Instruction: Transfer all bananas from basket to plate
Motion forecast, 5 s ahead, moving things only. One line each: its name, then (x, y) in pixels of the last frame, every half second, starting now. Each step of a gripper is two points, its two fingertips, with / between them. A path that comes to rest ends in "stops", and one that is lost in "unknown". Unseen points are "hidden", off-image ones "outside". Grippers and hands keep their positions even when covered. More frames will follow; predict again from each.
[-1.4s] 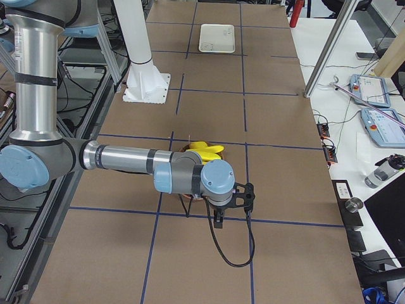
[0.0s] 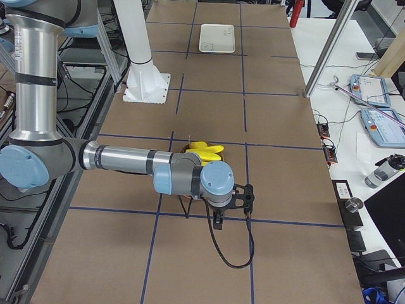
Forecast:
robot's right gripper: (221, 197)/(219, 222) (221, 198)/(219, 222) (221, 198)/(219, 222) (225, 192)/(224, 216) (227, 176)/(227, 199) (222, 163)/(222, 183) (215, 160)/(215, 180) (201, 164)/(202, 182) (199, 162)/(200, 180) (198, 161)/(198, 178) (195, 160)/(196, 177)

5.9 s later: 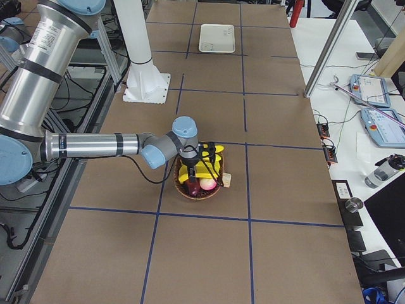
yellow banana: (197, 175) (197, 175) (197, 176) (197, 176) (196, 172) (195, 165) (199, 149) (209, 118) (220, 88) (222, 69) (219, 59)
robot's left gripper: outside outside outside outside outside outside outside outside (236, 15)/(238, 17) (236, 30)/(240, 29) (228, 41)/(233, 38)
robot's right gripper: (193, 167)/(194, 182) (193, 168)/(193, 183) (192, 170)/(192, 184) (192, 175)/(192, 182) (189, 171)/(189, 179) (188, 161)/(188, 170) (202, 146)/(202, 154) (228, 105)/(229, 112) (223, 78)/(223, 85) (214, 66)/(214, 73) (209, 55)/(210, 62)

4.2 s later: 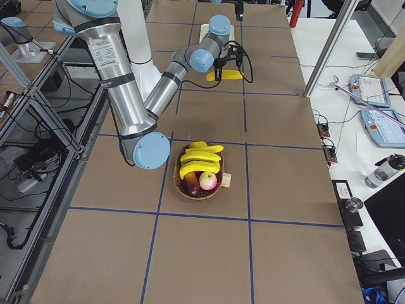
yellow banana: (224, 75) (221, 65) (217, 55) (216, 51) (215, 50) (215, 49) (215, 49) (216, 49) (221, 41) (226, 34) (225, 28)
robot's left gripper: (237, 22)/(240, 23) (233, 35)/(237, 32) (225, 44)/(230, 40) (218, 49)/(223, 45) (215, 52)/(219, 49) (214, 55)/(217, 52) (215, 55)/(217, 53) (217, 55)/(219, 53) (226, 55)/(228, 55) (231, 41)/(233, 42) (225, 28)/(225, 30)
robot's right gripper: (219, 73)/(218, 80) (212, 60)/(212, 67) (209, 53)/(209, 60) (209, 50)/(209, 57) (208, 49)/(208, 56) (208, 49)/(208, 55) (207, 47)/(207, 56) (206, 41)/(207, 57) (210, 37)/(210, 54) (219, 47)/(218, 63) (224, 62)/(222, 77)

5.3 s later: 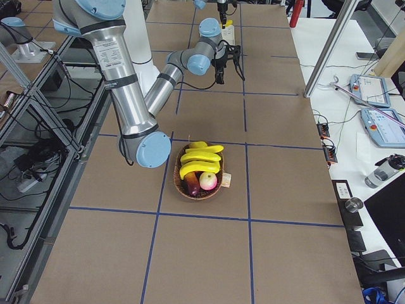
robot's left gripper: (221, 28)/(222, 29) (218, 28)/(219, 30) (218, 26)/(220, 31) (219, 23)/(222, 28) (224, 19)/(226, 24) (225, 20)/(228, 24) (224, 24)/(227, 29) stops
robot's right gripper: (224, 69)/(223, 84) (225, 70)/(223, 85) (225, 70)/(223, 86) (227, 84)/(227, 98) (218, 108)/(221, 122) (208, 126)/(211, 142) (200, 132)/(203, 148) (197, 142)/(197, 154) (195, 147)/(195, 157) stops

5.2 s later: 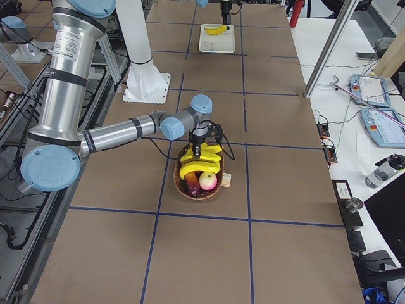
yellow banana: (201, 157) (201, 157) (201, 157) (203, 148) (210, 130) (222, 105) (222, 85) (216, 68) (212, 60) (210, 57) (207, 54)
robot's left gripper: (224, 26)/(227, 31) (224, 26)/(227, 31) (224, 26)/(227, 31) (224, 26)/(227, 31) (224, 26)/(227, 31) (226, 33)/(230, 36) (226, 41)/(232, 41) (227, 42)/(233, 39) (221, 47)/(226, 44) (214, 51)/(219, 47) (210, 57)/(214, 53)
robot's right gripper: (195, 150)/(195, 159) (195, 151)/(195, 159) (195, 151)/(195, 157) (197, 143)/(197, 149) (203, 125)/(203, 132) (219, 94)/(219, 101) (220, 74)/(220, 80) (209, 60)/(209, 66) (203, 52)/(203, 59) (201, 51)/(201, 57) (201, 50)/(201, 56)

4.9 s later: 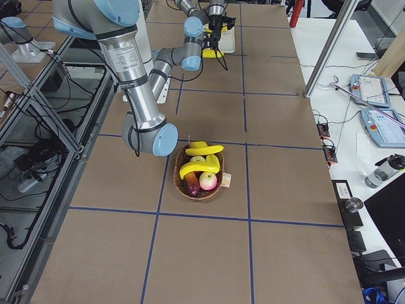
yellow banana: (208, 54) (207, 54) (207, 53) (207, 53) (214, 50) (222, 48) (219, 38) (217, 32) stops
robot's left gripper: (211, 55)/(215, 51) (208, 59)/(211, 55) (208, 59)/(210, 57) (209, 58)/(210, 56) (212, 59)/(213, 57) (224, 52)/(226, 52) (224, 40)/(225, 41) (219, 36)/(221, 37) (220, 35)/(222, 37) (220, 33)/(222, 37) (221, 24)/(224, 27)
robot's right gripper: (201, 50)/(201, 56) (201, 49)/(201, 56) (201, 49)/(201, 56) (201, 46)/(201, 57) (201, 41)/(201, 57) (205, 41)/(204, 58) (208, 46)/(207, 63) (209, 48)/(208, 64) (209, 48)/(208, 65) (209, 49)/(208, 65) (213, 59)/(211, 75)

